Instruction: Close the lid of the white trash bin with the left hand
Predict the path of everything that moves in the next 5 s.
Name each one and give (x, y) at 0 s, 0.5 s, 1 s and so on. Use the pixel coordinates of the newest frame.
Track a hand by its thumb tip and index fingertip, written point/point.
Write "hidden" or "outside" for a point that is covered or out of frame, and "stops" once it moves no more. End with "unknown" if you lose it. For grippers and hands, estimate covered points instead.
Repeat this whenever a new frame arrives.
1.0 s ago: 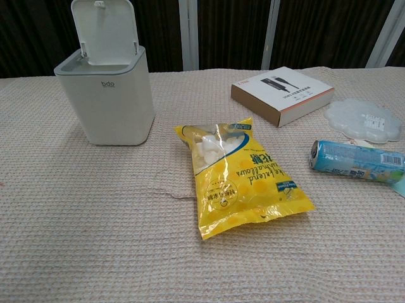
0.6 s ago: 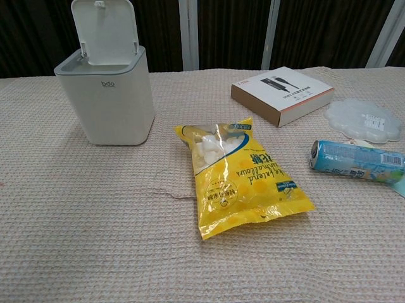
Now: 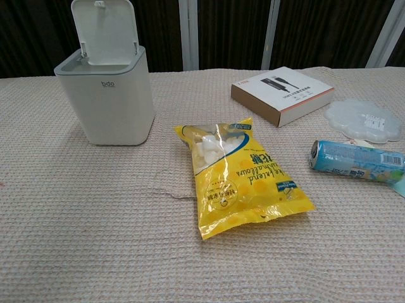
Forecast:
white trash bin lid: (106, 32) (106, 32) (106, 32) (106, 32) (105, 32) (103, 32) (96, 40) (99, 57) stops
left robot hand: outside outside outside outside (60, 11)/(88, 1) (65, 10)/(90, 3) (40, 25)/(70, 23) (49, 52)/(78, 57) (51, 58)/(79, 63) (51, 62)/(80, 66) (58, 41)/(86, 34)

